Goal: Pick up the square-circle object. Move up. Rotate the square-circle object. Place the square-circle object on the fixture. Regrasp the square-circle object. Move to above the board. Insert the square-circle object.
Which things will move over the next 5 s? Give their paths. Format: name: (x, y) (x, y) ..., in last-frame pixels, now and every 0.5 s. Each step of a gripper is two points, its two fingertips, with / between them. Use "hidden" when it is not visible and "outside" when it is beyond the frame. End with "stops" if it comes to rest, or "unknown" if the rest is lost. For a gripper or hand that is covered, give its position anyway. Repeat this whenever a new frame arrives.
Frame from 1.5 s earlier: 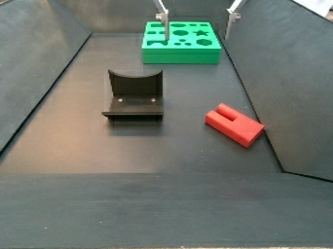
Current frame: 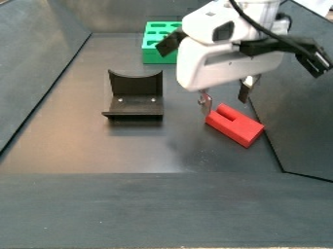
red square-circle object: (235, 125) (234, 125) (234, 124) (234, 124) (232, 122) (237, 108) (230, 92) (226, 87) (220, 87) (212, 86) (206, 84)
gripper: (207, 113)/(239, 102) (206, 127)/(236, 114) (215, 125)/(228, 119) (215, 121)/(228, 116) (214, 120)/(227, 115) (216, 106)/(230, 101) (207, 90)/(222, 85) (205, 83)/(223, 79) (204, 81)/(224, 81) (204, 79)/(224, 83) (206, 78)/(223, 85)

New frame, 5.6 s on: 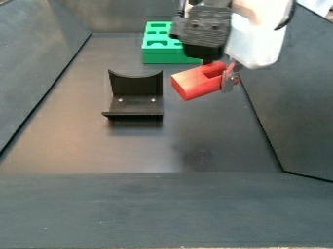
red square-circle object: (203, 81) (203, 78) (201, 76) (204, 76) (207, 74) (212, 72) (216, 75) (213, 89) (210, 99) (207, 108) (207, 108)
gripper: (209, 77)/(220, 86) (212, 76)/(216, 86) (215, 76)/(213, 86) (218, 77)/(209, 85) (221, 78)/(206, 84) (223, 80)/(204, 82) (223, 84)/(204, 84) (220, 103)/(202, 104) (223, 116)/(192, 117) (228, 104)/(190, 105) (234, 83)/(192, 84)

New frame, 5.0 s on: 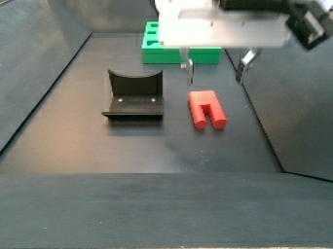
gripper: (234, 83)/(192, 84) (233, 77)/(195, 84) (228, 75)/(200, 89) (221, 73)/(207, 92) (215, 72)/(215, 94) (207, 72)/(223, 94) (201, 73)/(230, 92) (196, 76)/(235, 89) (193, 79)/(237, 85) (193, 82)/(236, 82) (193, 95)/(234, 95)

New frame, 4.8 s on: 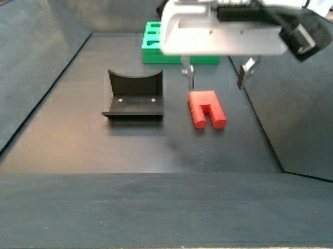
red square-circle object: (207, 108) (207, 108) (207, 108) (209, 99) (212, 82) (211, 60) (211, 38) (202, 24) (181, 23) (160, 22) (147, 22)
gripper: (193, 87)/(236, 87) (192, 106)/(231, 106) (189, 118)/(227, 119) (200, 110)/(217, 110) (202, 93)/(220, 94) (205, 70)/(225, 70) (211, 41)/(233, 42) (188, 33)/(209, 35) (166, 31)/(187, 33) (146, 30)/(167, 33) (134, 33)/(155, 35)

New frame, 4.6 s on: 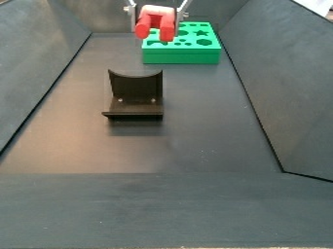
red square-circle object: (156, 22) (145, 22) (134, 21) (135, 39) (135, 69) (135, 88) stops
gripper: (143, 31)/(164, 33) (131, 33)/(153, 34) (122, 32)/(143, 32) (126, 51)/(145, 51) (128, 81)/(145, 81) (126, 101)/(143, 101) (115, 98)/(152, 98) (110, 74)/(150, 74) (106, 46)/(149, 45) (109, 7)/(152, 4) (109, 10)/(152, 6)

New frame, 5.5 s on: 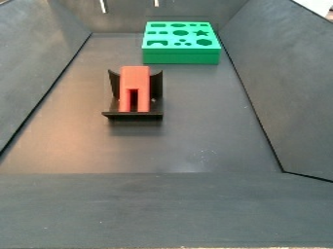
red square-circle object: (135, 88) (135, 88) (135, 88) (135, 88) (135, 88) (135, 88) (134, 82) (117, 56) (101, 29) hidden hidden
gripper: (109, 12)/(153, 7) (109, 10)/(154, 6) (109, 7)/(155, 5) (110, 13)/(156, 9) (116, 49)/(158, 45) (119, 75)/(157, 72) (129, 86)/(146, 84) (114, 67)/(133, 66) (92, 31)/(116, 30) outside outside

